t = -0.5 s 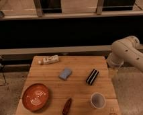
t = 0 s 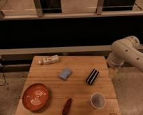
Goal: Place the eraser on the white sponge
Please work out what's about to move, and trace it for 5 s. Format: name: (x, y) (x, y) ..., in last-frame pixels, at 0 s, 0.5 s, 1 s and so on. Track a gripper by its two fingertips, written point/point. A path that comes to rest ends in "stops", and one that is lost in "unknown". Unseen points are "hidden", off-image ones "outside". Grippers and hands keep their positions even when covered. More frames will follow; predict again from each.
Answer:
robot's right gripper: (110, 82)/(106, 66) (110, 82)/(106, 66) (110, 82)/(106, 66) (107, 80)/(103, 64) (106, 79)/(101, 64) (103, 79)/(99, 64) (102, 79)/(97, 65) (100, 79)/(95, 66) (99, 80)/(93, 67) (97, 81)/(92, 68) (96, 81)/(91, 69)

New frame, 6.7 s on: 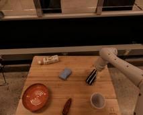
black eraser with white stripes: (92, 77) (91, 76) (90, 75) (89, 74) (88, 73) (87, 72) (85, 71) (82, 70) (79, 70) (76, 69) (72, 68)
robot's right gripper: (97, 84)/(90, 72) (97, 85)/(89, 74) (94, 83)/(91, 79) (92, 81)/(92, 80) (93, 80)/(92, 79) (92, 78)/(92, 78) (87, 76)/(87, 75) (83, 75)/(82, 74) (79, 73)/(79, 73) (78, 72)/(77, 72) (74, 72)/(74, 71)

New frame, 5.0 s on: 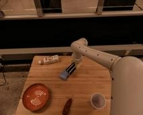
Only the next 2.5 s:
black eraser with white stripes: (72, 68) (70, 68) (68, 69) (66, 71) (66, 72) (67, 72)
robot's right gripper: (74, 72)/(74, 71) (72, 71)/(71, 71) (70, 73)/(69, 72) (70, 76)/(64, 73) (72, 78)/(60, 71) (72, 77)/(62, 71)

